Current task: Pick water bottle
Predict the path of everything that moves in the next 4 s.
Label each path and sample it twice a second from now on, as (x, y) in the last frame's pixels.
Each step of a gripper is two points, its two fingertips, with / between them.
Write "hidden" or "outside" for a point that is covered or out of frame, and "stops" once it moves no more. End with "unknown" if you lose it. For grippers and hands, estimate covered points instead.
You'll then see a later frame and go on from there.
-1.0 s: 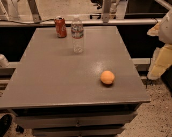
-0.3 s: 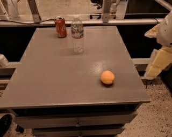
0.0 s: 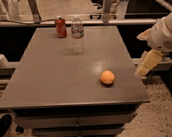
clear plastic water bottle: (78, 35) (78, 35) (78, 35) (78, 35) (78, 35) (78, 35) (76, 36) (75, 32) (74, 23)
robot gripper: (138, 75)/(138, 37) (120, 67)/(124, 33) (106, 61)/(113, 31) (94, 55)/(103, 30) (82, 50)/(93, 29) (76, 50)/(86, 30) (72, 45)/(78, 35) (72, 41)/(75, 33) (71, 32)/(75, 24)

